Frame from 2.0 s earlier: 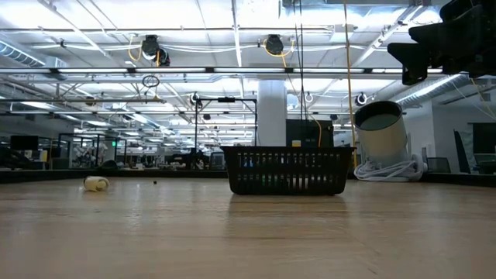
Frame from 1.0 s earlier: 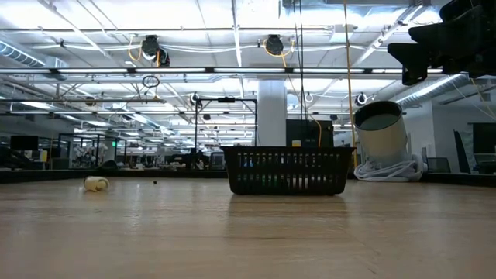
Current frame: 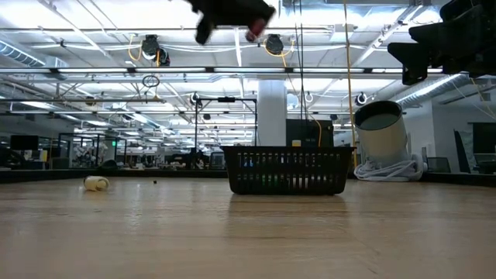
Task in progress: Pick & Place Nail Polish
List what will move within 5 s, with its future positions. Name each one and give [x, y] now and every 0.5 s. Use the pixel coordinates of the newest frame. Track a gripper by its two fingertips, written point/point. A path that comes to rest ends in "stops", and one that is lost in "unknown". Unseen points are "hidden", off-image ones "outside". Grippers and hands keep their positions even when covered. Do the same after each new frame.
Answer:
pink nail polish bottle: [256, 28] hidden hidden [301, 183] stops
robot's left gripper: [264, 15]/[265, 12] [295, 119]/[297, 117] [291, 156]/[297, 150] [268, 109]/[275, 98] [138, 108]/[141, 111] [112, 145]/[111, 155] [90, 174]/[85, 186] [82, 143]/[88, 144] [78, 163]/[79, 166] [84, 162]/[85, 167] [78, 180]/[79, 185]

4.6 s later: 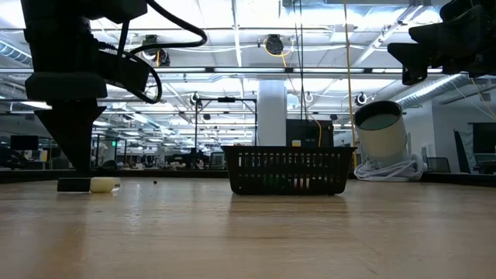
robot's left gripper: [84, 162]/[84, 167] [76, 186]/[77, 192] [74, 192]/[73, 197] [72, 195]/[72, 196] [120, 169]/[120, 169] [206, 46]/[206, 42] outside outside outside outside [264, 111]/[265, 109]

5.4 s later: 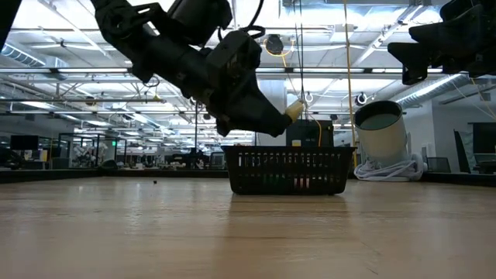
robot's left gripper: [280, 126]/[281, 123] [264, 128]/[270, 115] [182, 70]/[182, 57] [135, 54]/[127, 37] [123, 65]/[114, 49] [125, 70]/[117, 58] stops

